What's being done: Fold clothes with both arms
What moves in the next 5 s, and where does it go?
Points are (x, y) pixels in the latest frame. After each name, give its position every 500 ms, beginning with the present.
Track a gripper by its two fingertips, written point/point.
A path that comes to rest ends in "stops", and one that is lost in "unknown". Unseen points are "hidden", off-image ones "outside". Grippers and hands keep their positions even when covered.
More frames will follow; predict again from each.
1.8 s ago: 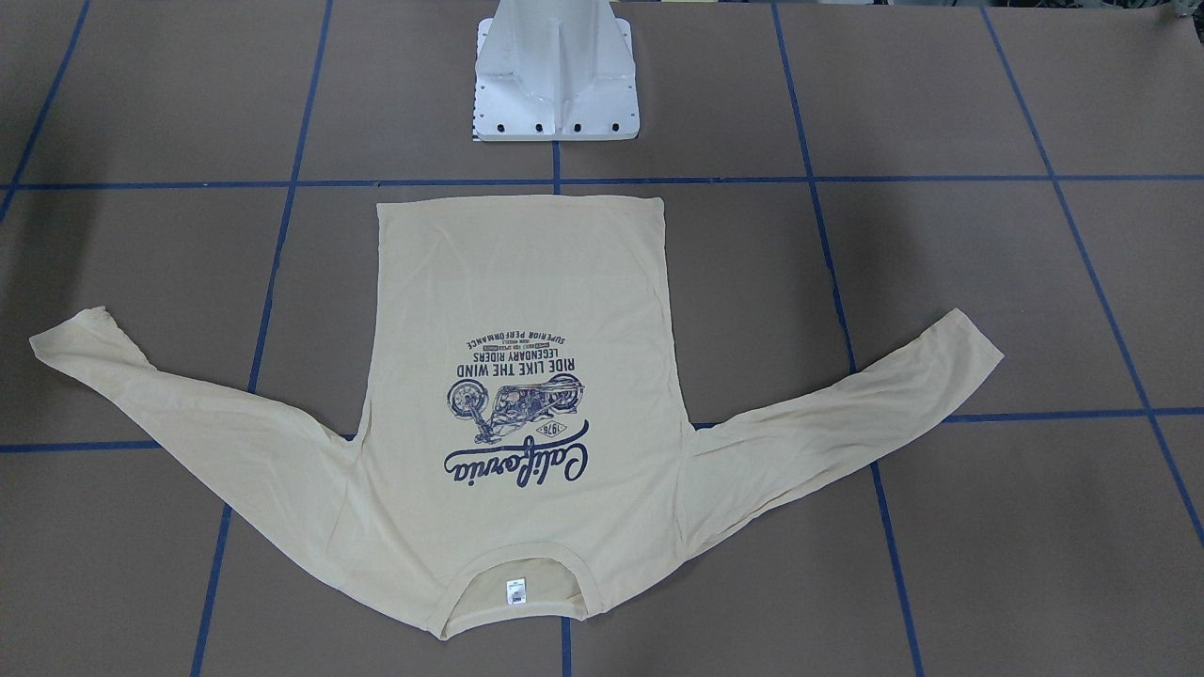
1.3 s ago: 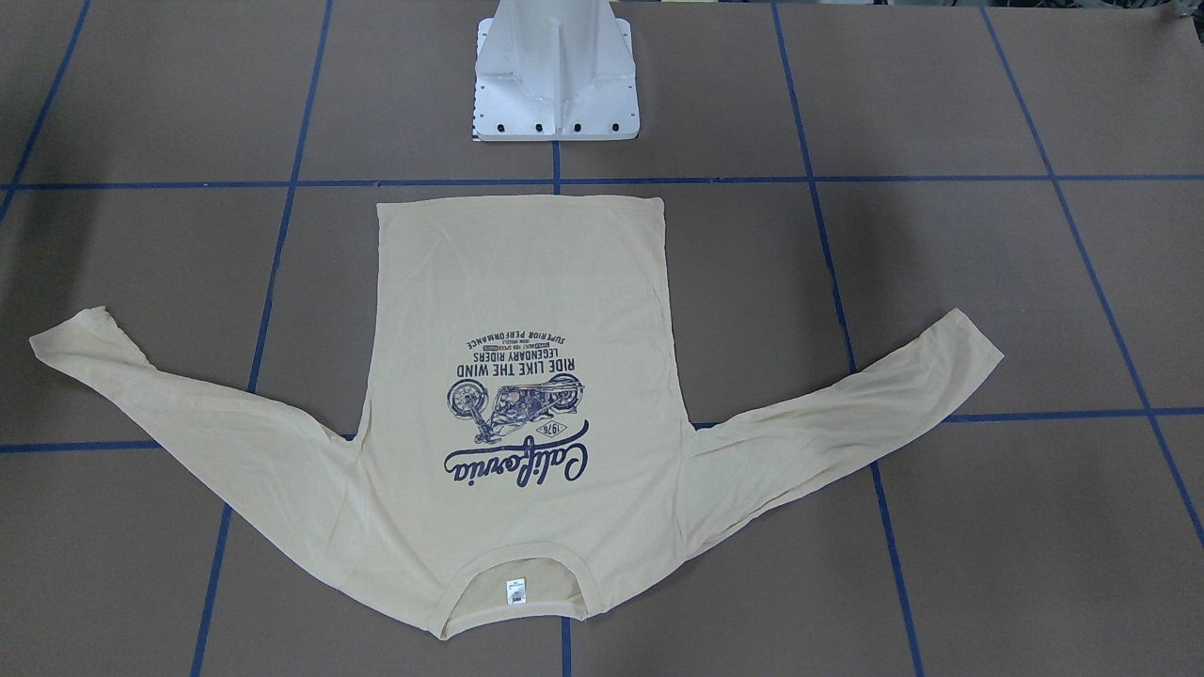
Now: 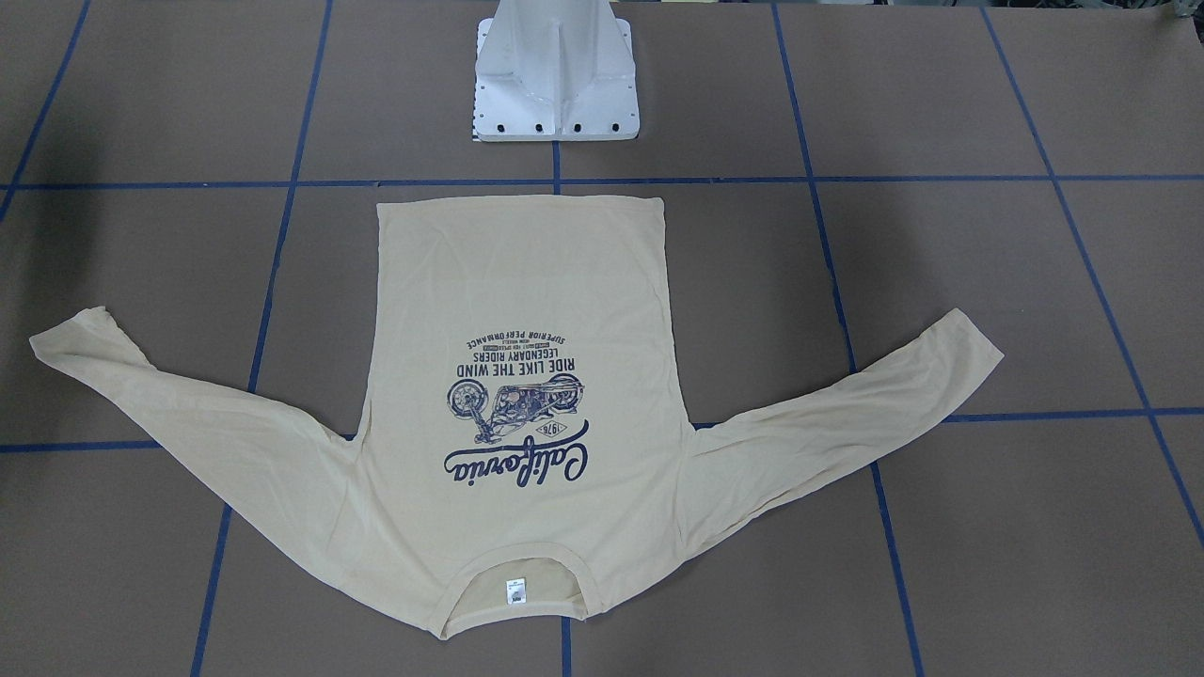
robot's right gripper: outside outside (70, 322)/outside (87, 320)/(17, 343) (85, 333)/(17, 354) (87, 339)/(19, 360) (87, 331)/(20, 350) (87, 331)/(32, 347) (97, 332)/(55, 345) (93, 325)/(88, 327) (93, 320)/(92, 321)

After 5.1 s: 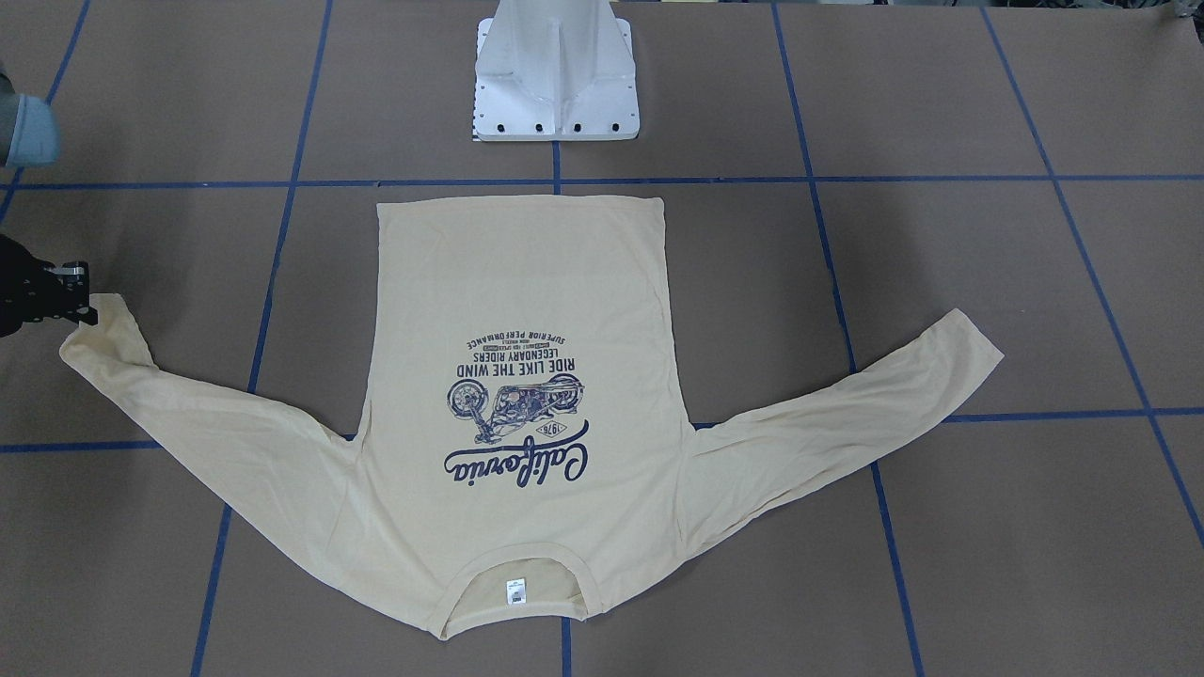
cream long-sleeve shirt: (523, 423) (530, 424) (538, 425) (545, 424) (552, 422) (558, 420) stops
robot's left gripper: outside outside outside outside outside outside outside outside outside outside outside/(1165, 334)
robot's right gripper: (95, 321)/(93, 321) (154, 329)/(152, 329) (260, 328)/(258, 329) (392, 379)/(390, 379) (551, 438)/(549, 438) (614, 449)/(612, 450) (654, 448)/(652, 448) (673, 461)/(671, 461) (674, 477)/(670, 478) (718, 472)/(649, 480) (682, 460)/(602, 464)

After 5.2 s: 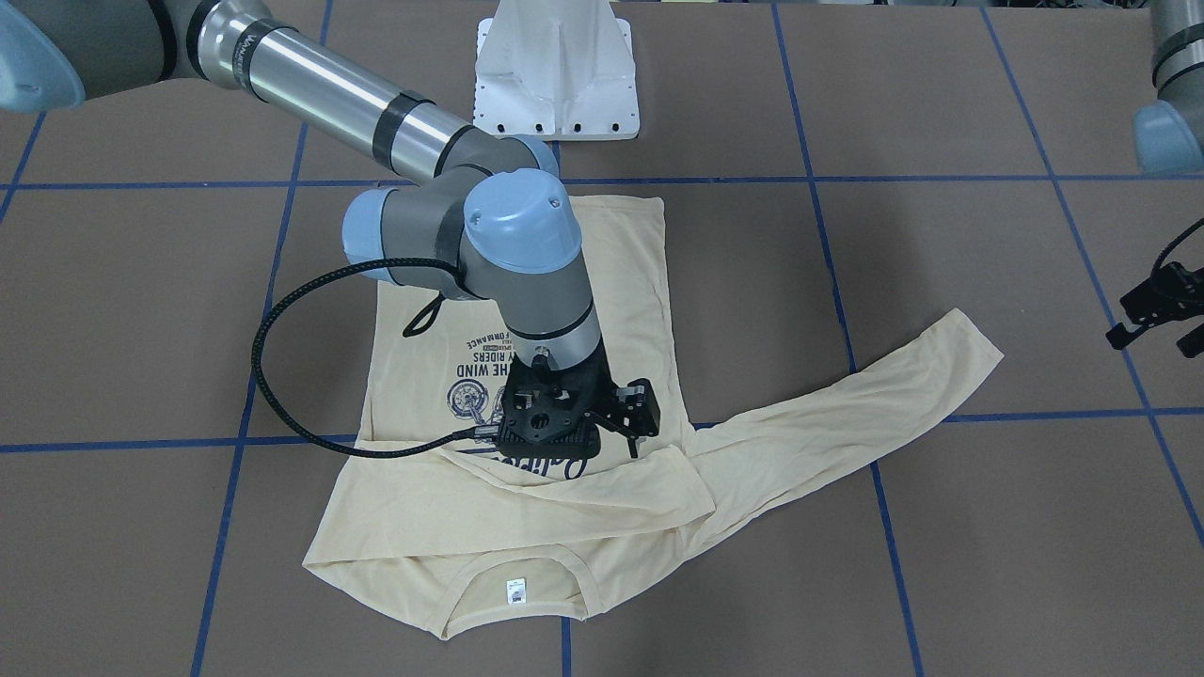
robot's left gripper: (1181, 353)/(1114, 344) (1045, 351)/(988, 353) (1004, 343)/(949, 349) (1005, 344)/(953, 350) (998, 347)/(958, 352) (1000, 344)/(962, 349) (997, 344)/(964, 349) (994, 345)/(963, 349) (992, 344)/(961, 348) (984, 345)/(965, 348) (967, 345)/(966, 345)
robot's right gripper: (634, 453)/(555, 452) (495, 423)/(418, 420) (381, 366)/(297, 368) (352, 356)/(267, 359) (346, 356)/(260, 359) stops

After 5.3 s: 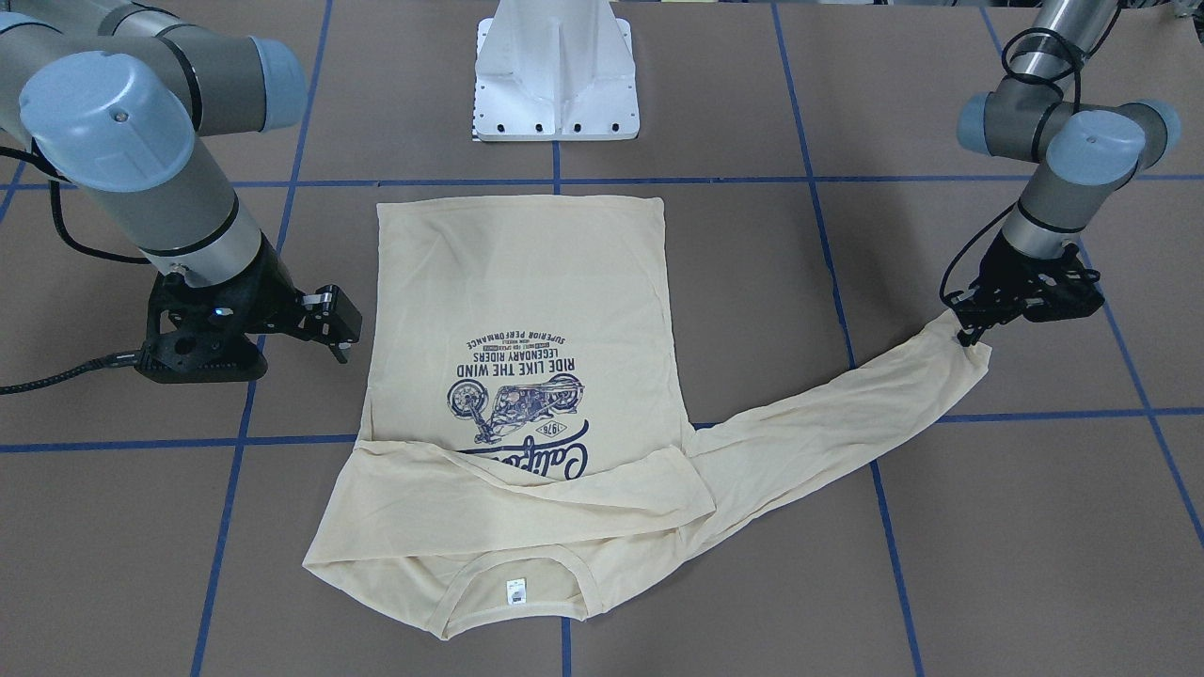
cream long-sleeve shirt: (563, 419) (558, 420) (554, 421) (546, 421) (535, 419) (525, 418) stops
robot's left gripper: (961, 343)/(960, 343) (923, 318)/(922, 318) (892, 319)/(890, 319) (818, 335)/(817, 335) (706, 312)/(704, 312) (581, 333)/(580, 333) (530, 351)/(529, 351) (500, 396)/(499, 395) (461, 407)/(460, 407) (436, 394)/(435, 394) (430, 402)/(429, 401)
robot's right gripper: (343, 356)/(257, 360) (318, 348)/(233, 350) (250, 328)/(164, 332) (209, 301)/(124, 305) stops

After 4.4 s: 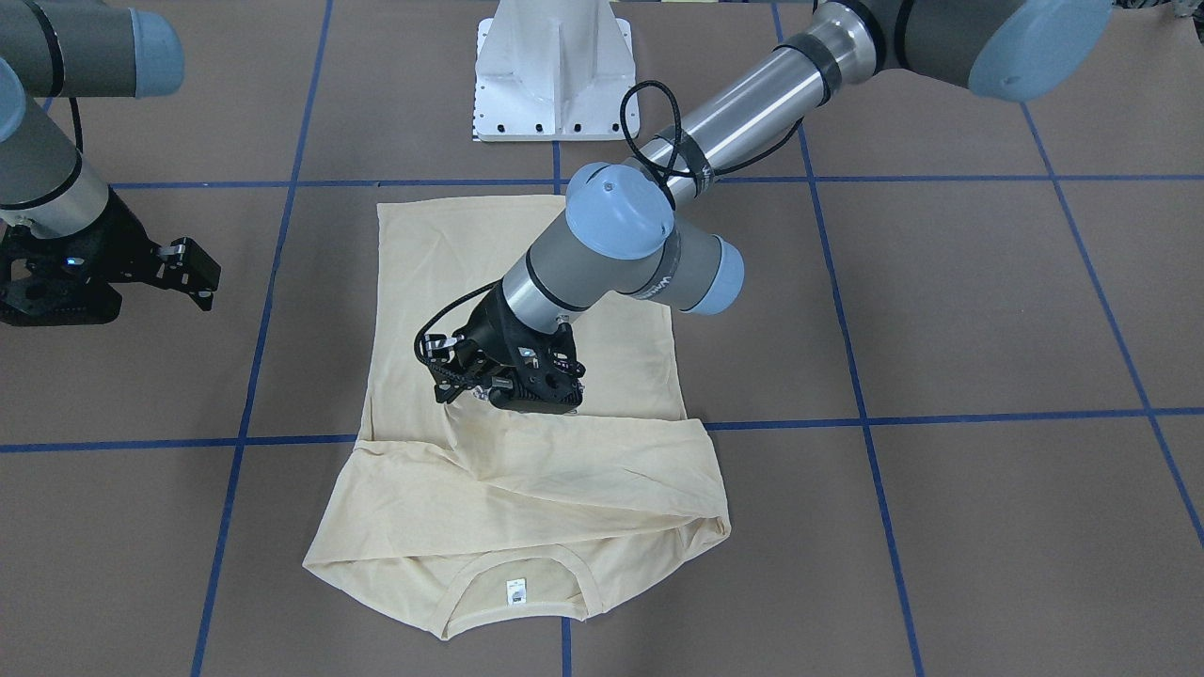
robot's left gripper: (442, 397)/(441, 397) (432, 400)/(431, 400) (438, 400)/(406, 392) (471, 402)/(404, 383) (551, 394)/(489, 376) (659, 334)/(599, 319) (690, 295)/(627, 277) stops
robot's right gripper: (207, 305)/(123, 308) (206, 305)/(122, 308) (208, 310)/(123, 312) (224, 311)/(142, 314) (257, 297)/(178, 303) (342, 261)/(279, 268) (405, 223)/(347, 232) (416, 208)/(361, 217) (412, 206)/(362, 213) (403, 209)/(376, 213) (398, 211)/(378, 214)

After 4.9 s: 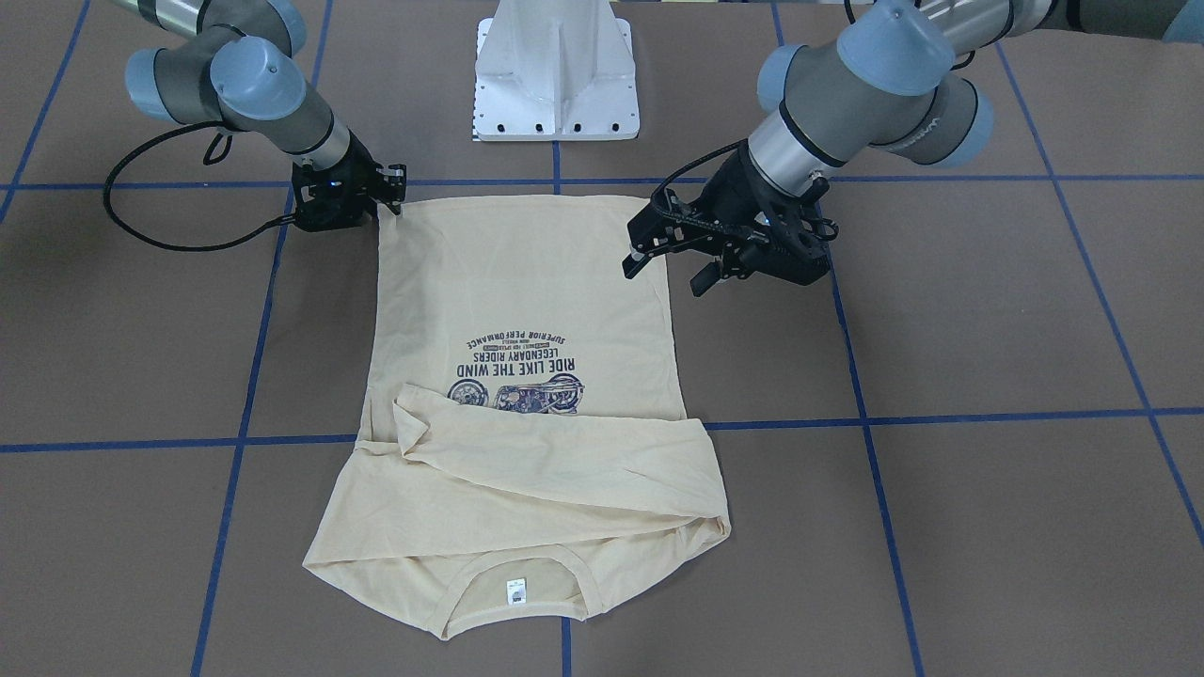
robot's left gripper: (690, 292)/(627, 274) (690, 293)/(628, 275) (690, 292)/(628, 275) (683, 255)/(625, 242) (666, 219)/(611, 216) (671, 213)/(618, 214) (671, 211)/(623, 212) (666, 210)/(626, 212) (667, 211)/(630, 212) (666, 211)/(634, 213) (649, 209)/(648, 209)

